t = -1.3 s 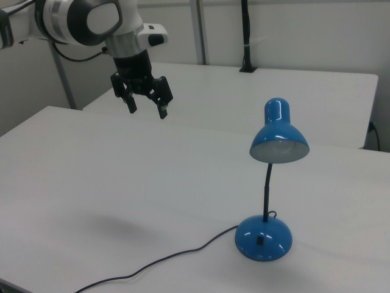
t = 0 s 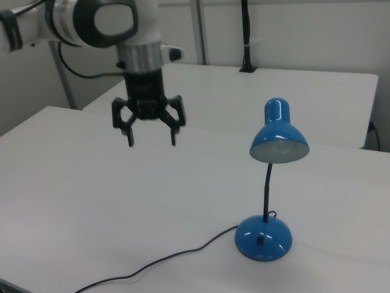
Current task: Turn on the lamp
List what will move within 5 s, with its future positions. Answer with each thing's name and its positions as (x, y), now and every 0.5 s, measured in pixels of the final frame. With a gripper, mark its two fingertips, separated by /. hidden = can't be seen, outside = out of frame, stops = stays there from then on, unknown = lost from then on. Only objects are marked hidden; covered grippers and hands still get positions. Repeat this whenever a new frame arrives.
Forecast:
gripper: (173, 144)/(134, 145) (210, 205)/(186, 204) (234, 241)/(234, 241) (260, 248)/(259, 247) (261, 236)/(260, 236) (264, 234)/(263, 234) (263, 231)/(263, 231) (237, 250)/(236, 250) (191, 186)/(191, 186) (151, 125)/(151, 124) (156, 125)/(142, 121)

